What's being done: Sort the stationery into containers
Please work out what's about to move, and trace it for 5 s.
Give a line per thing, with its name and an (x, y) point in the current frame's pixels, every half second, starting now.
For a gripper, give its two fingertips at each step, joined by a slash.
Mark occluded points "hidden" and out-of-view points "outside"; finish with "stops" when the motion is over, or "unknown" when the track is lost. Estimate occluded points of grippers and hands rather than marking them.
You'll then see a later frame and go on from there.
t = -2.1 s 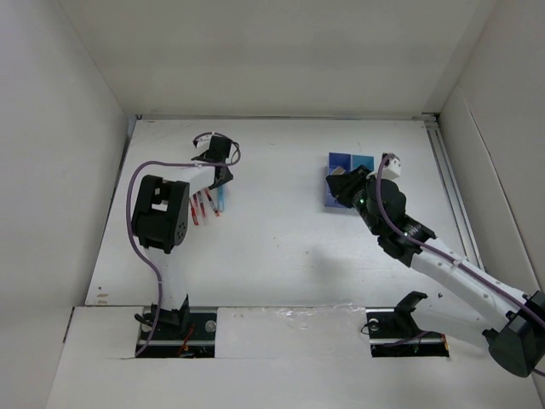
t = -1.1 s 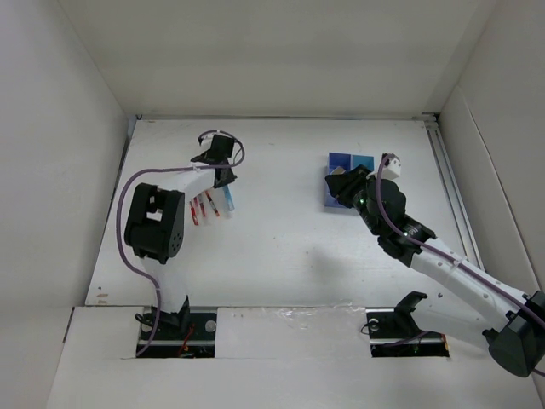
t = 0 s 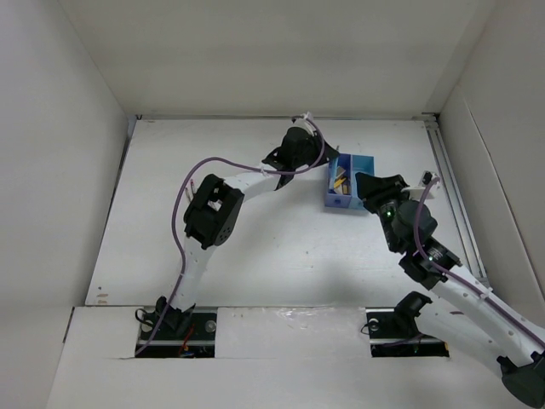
orange-red and black pen: hidden hidden hidden hidden (211, 201) (211, 201) (211, 201) (211, 201) hidden hidden (359, 166)
left gripper: (336, 157)/(340, 153) (339, 153)/(344, 150) (301, 175)/(310, 168) (259, 197)/(268, 189) (231, 210)/(239, 200) (215, 214)/(214, 193) (194, 217)/(193, 193) (183, 221)/(182, 197) (182, 224)/(182, 199) (199, 222)/(201, 199) (221, 219)/(226, 198)
right gripper: (356, 173)/(359, 196) (353, 174)/(356, 197) (342, 176)/(347, 197) (330, 179)/(337, 198) (310, 186)/(319, 202) (265, 201)/(275, 211) (218, 196)/(218, 211) (213, 199)/(215, 213) (220, 206)/(222, 215) (273, 198)/(274, 206) (352, 181)/(351, 187)

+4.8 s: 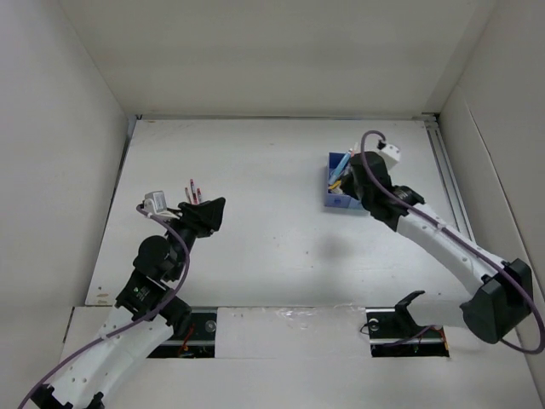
orange-red and black pen: (350, 159) (370, 174) (366, 177) hidden hidden (356, 185) stops
left gripper: (221, 220)/(225, 199) (222, 218)/(227, 197) (223, 218)/(227, 197) (223, 218)/(227, 197) (214, 220)/(217, 197) (200, 222)/(202, 198) (196, 226)/(197, 202) stops
right gripper: (342, 180)/(341, 187) (363, 184)/(361, 189) (362, 186)/(360, 192) (356, 188)/(359, 195) (313, 194)/(317, 203) (252, 205)/(252, 214) (214, 218)/(216, 231) (197, 223)/(203, 238) (198, 220)/(207, 234) (200, 218)/(208, 227) (203, 218)/(210, 222)

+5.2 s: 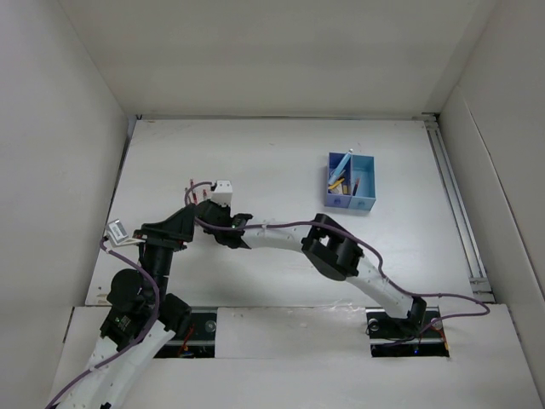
red pen with clear cap: (207, 208) (235, 210) hidden (353, 181) (356, 181) (359, 181) stops
left gripper: (193, 228)/(194, 204) (196, 228)/(198, 204) (209, 227)/(213, 203) (220, 224)/(227, 201) (226, 221)/(233, 200) (228, 220)/(235, 200) (227, 220)/(234, 202) (227, 219)/(234, 203) (226, 218)/(233, 204) stops
right gripper: (206, 218)/(211, 220) (234, 220)/(239, 221) (293, 206)/(298, 210) (337, 194)/(341, 198) (352, 190)/(355, 193) (349, 190)/(353, 195) (339, 191)/(344, 197) (330, 192)/(335, 199) (320, 193)/(326, 201) (310, 195)/(317, 204) (300, 196)/(308, 206)

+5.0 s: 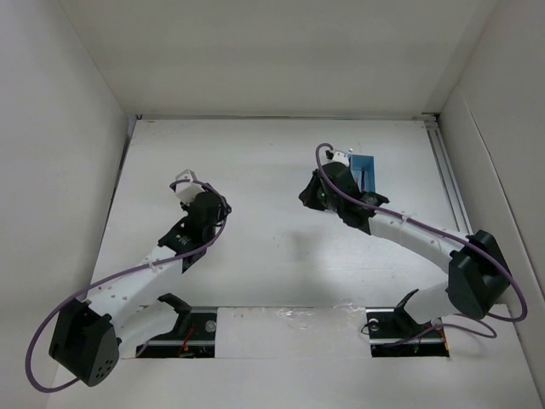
left gripper: (225, 216)/(231, 207) (214, 213)/(222, 205) (204, 210)/(214, 203) (199, 206)/(210, 198) (195, 206)/(207, 198) (195, 205)/(207, 197) (213, 197)/(219, 190) (231, 201)/(237, 193) (229, 211)/(237, 205) (224, 211)/(234, 205) (224, 209)/(234, 203)

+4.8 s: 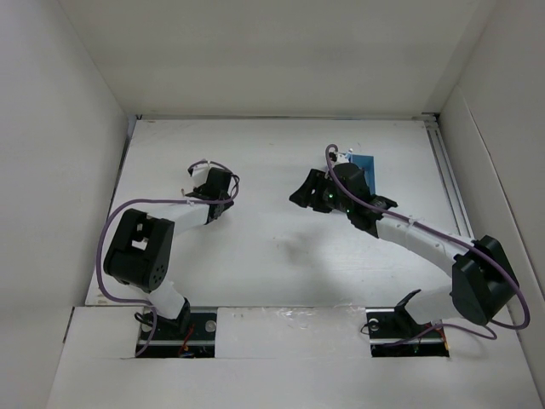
pink-red pen with clear cap: hidden hidden hidden (273, 193) (288, 204) (300, 209) (305, 211) (307, 215) (311, 215) (333, 198) (368, 189)
left gripper: (222, 210)/(233, 204) (226, 207)/(234, 201) (231, 211)/(237, 207) (261, 212)/(265, 208) (281, 221)/(284, 217) (291, 225)/(294, 222) (295, 228)/(298, 225) (298, 231)/(301, 228) (301, 233)/(305, 228) (305, 228)/(297, 218) (291, 213)/(280, 203)
right gripper: (289, 199)/(312, 209) (289, 199)/(312, 209) (289, 199)/(312, 209) (286, 199)/(310, 208) (290, 193)/(312, 202) (295, 191)/(315, 201) (296, 197)/(315, 205) (303, 197)/(314, 205) (306, 194)/(316, 202) (332, 180)/(339, 189) (374, 173)/(379, 181)

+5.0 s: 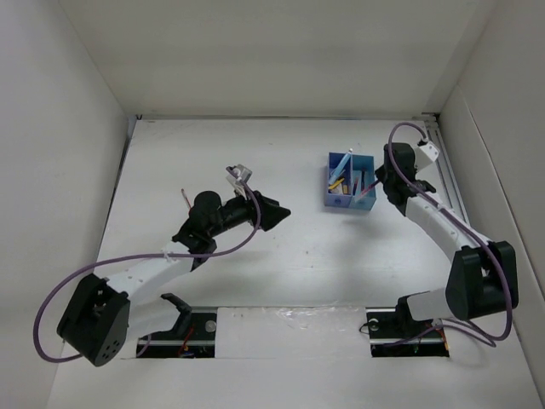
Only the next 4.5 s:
pink-red pen with clear cap: (369, 188) (361, 184) (360, 183) (360, 182) hidden hidden hidden hidden (360, 181) (360, 181)
slim red gel pen: (190, 207) (190, 207) (190, 207) (190, 207) hidden (192, 207) (196, 209) (249, 198) (285, 210) (294, 217)
left gripper: (290, 212)/(279, 203) (282, 208)/(271, 203) (275, 204)/(261, 199) (245, 211)/(231, 188) (202, 216)/(208, 202) (196, 218)/(205, 208) (200, 218)/(206, 213) (249, 210)/(253, 204) (282, 220)/(286, 215) (291, 224)/(294, 220)
right gripper: (376, 173)/(380, 181) (364, 170)/(368, 176) (353, 170)/(362, 176) (354, 177)/(364, 187) (335, 187)/(345, 202) (322, 191)/(336, 206) (321, 189)/(338, 205) (305, 200)/(329, 212) (289, 204)/(313, 214) (284, 199)/(306, 209)

